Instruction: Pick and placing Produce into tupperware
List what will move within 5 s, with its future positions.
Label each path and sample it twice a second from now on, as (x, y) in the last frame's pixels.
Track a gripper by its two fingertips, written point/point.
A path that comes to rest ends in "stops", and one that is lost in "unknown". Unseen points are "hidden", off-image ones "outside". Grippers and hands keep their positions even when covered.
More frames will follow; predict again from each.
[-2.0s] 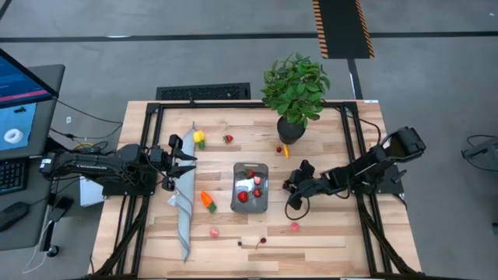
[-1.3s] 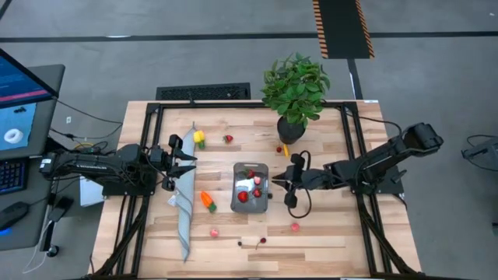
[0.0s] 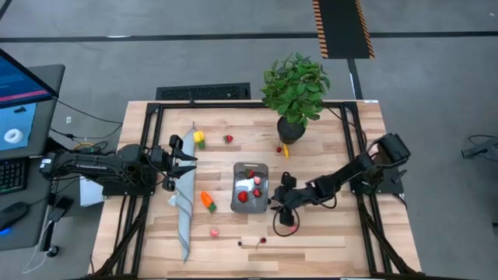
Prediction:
dark blackberry: (269, 201) (269, 201) (269, 201) (269, 202) (272, 202) (269, 187) (256, 179) (250, 176) (245, 176) (241, 175) (241, 175)
robot's left gripper: (198, 159)/(197, 166) (198, 159)/(197, 165) (198, 159)/(197, 165) (198, 159)/(197, 166) (198, 159)/(197, 165) (198, 158)/(197, 165) (198, 157)/(198, 164) (198, 157)/(198, 163) (199, 152)/(198, 158) (202, 163)/(202, 169) (210, 164)/(210, 171)
robot's right gripper: (271, 208)/(272, 198) (269, 206)/(269, 198) (268, 204)/(268, 199) (268, 205)/(269, 201) (275, 206)/(276, 201) (270, 188)/(270, 184) (256, 184)/(256, 180) (253, 189)/(253, 179) (257, 188)/(256, 177) (280, 200)/(276, 187) (287, 200)/(284, 188)

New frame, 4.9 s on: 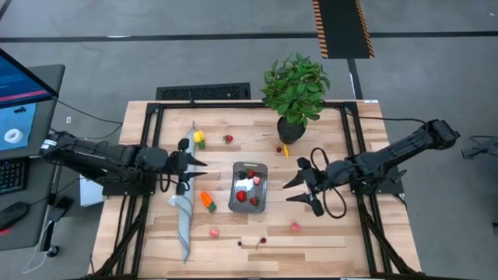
orange toy carrot: (208, 201) (208, 201) (208, 201) (208, 201) (208, 201) (208, 202) (210, 202) (210, 201) (211, 200) (213, 197) (226, 189)
robot's left gripper: (208, 165)/(207, 172) (210, 165)/(209, 171) (204, 173)/(202, 182) (205, 190)/(201, 201) (207, 195)/(201, 204) (210, 196)/(204, 205) (210, 198)/(204, 207) (212, 201)/(208, 208) (212, 200)/(208, 207) (212, 193)/(209, 200) (219, 179)/(216, 186)

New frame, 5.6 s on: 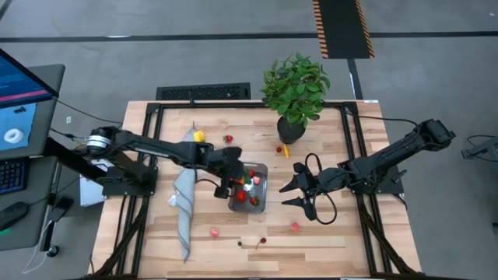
orange toy carrot: (242, 180) (246, 181) (250, 183) (252, 190) stops
robot's left gripper: (243, 177)/(241, 184) (249, 180)/(245, 190) (243, 165)/(241, 177) (221, 162)/(219, 175) (204, 179)/(200, 192) (200, 179)/(197, 192) stops
robot's right gripper: (282, 203)/(280, 191) (282, 203)/(280, 191) (281, 198)/(280, 187) (305, 198)/(300, 185) (320, 192)/(316, 179) (315, 199)/(312, 188) (307, 207)/(305, 197) (303, 219)/(302, 209) (302, 226)/(300, 217) (297, 234)/(295, 225) (295, 235)/(293, 227)

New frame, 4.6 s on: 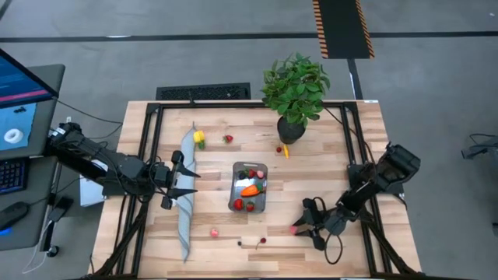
small pink fruit: (293, 229) (292, 229) (287, 222) (271, 201) (258, 179) (257, 176) (249, 182) (238, 183) stops
robot's left gripper: (200, 177)/(198, 190) (200, 177)/(198, 190) (200, 177)/(198, 190) (201, 171)/(199, 184) (201, 171)/(200, 183) (201, 171)/(200, 184) (201, 171)/(200, 184) (201, 170)/(200, 183) (197, 153)/(200, 164) (193, 144)/(198, 153) (192, 140)/(198, 149)
robot's right gripper: (296, 235)/(294, 226) (294, 233)/(293, 228) (286, 225)/(285, 220) (270, 204)/(269, 199) (257, 182)/(257, 178) (258, 179)/(258, 175) (252, 186)/(252, 180) (246, 186)/(247, 177) (250, 194)/(248, 183) (271, 184)/(272, 174) (288, 158)/(294, 152)

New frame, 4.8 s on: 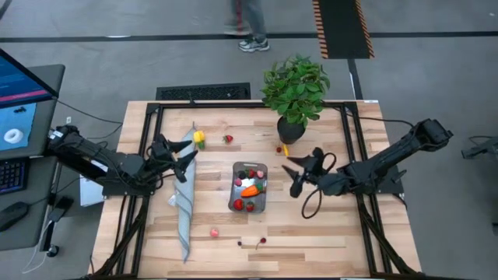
small yellow banana: (286, 151) (286, 151) (286, 151) (286, 151) (284, 150) (281, 154) (276, 162) (263, 177) (250, 177) (252, 179) (254, 179)
robot's right gripper: (282, 166)/(288, 158) (289, 157)/(295, 153) (282, 160)/(290, 156) (281, 155)/(288, 151) (281, 154)/(287, 151) (283, 156)/(283, 156) (281, 162)/(281, 162) (268, 179)/(268, 179) (253, 180)/(254, 179) (255, 181)/(258, 175) (270, 167)/(275, 162)

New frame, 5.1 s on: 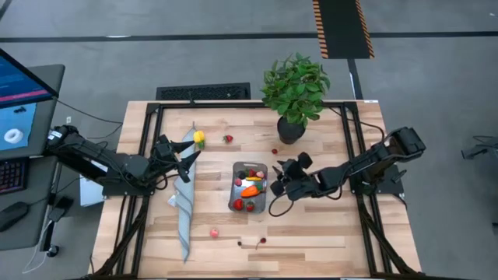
robot's right gripper: (273, 166)/(278, 161) (282, 167)/(287, 163) (279, 161)/(284, 156) (280, 153)/(284, 150) (279, 151)/(283, 148) (278, 152)/(282, 150) (279, 151)/(282, 149) (279, 151)/(281, 150) (278, 149)/(283, 148) (278, 147)/(281, 145) (279, 148)/(279, 148)

